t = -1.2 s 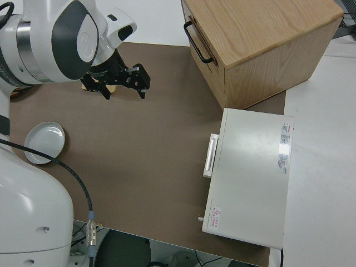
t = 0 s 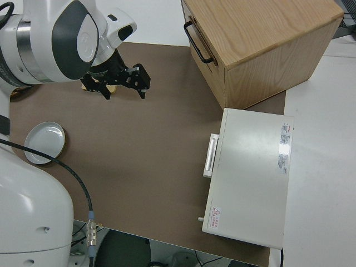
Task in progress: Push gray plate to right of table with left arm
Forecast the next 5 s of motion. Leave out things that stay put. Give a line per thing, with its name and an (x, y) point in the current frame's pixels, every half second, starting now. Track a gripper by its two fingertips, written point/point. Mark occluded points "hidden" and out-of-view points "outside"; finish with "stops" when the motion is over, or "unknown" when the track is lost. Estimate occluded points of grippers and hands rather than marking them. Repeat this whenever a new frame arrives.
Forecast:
gray plate: (44, 143) (44, 143) (44, 143) (44, 143) (44, 143) (44, 143) (46, 141) (47, 138) (48, 137) (56, 137) (73, 137)
left gripper: outside outside outside outside outside (38, 137)/(34, 139) (36, 138)/(33, 139) (33, 138)/(31, 140) (32, 138)/(31, 140) (40, 138)/(39, 141) (57, 139)/(55, 143)

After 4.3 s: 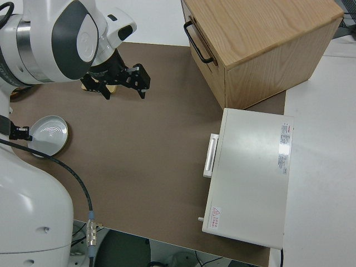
gray plate: (48, 136) (65, 137) (82, 138) (96, 139) (99, 141) (102, 143) stops
left gripper: (32, 138)/(31, 140) (49, 138)/(48, 142) (66, 139)/(64, 144) (81, 140)/(78, 146) (86, 142)/(84, 148) (91, 145)/(89, 149) (90, 139)/(88, 144) (68, 119)/(65, 122) (31, 97)/(28, 95) outside outside

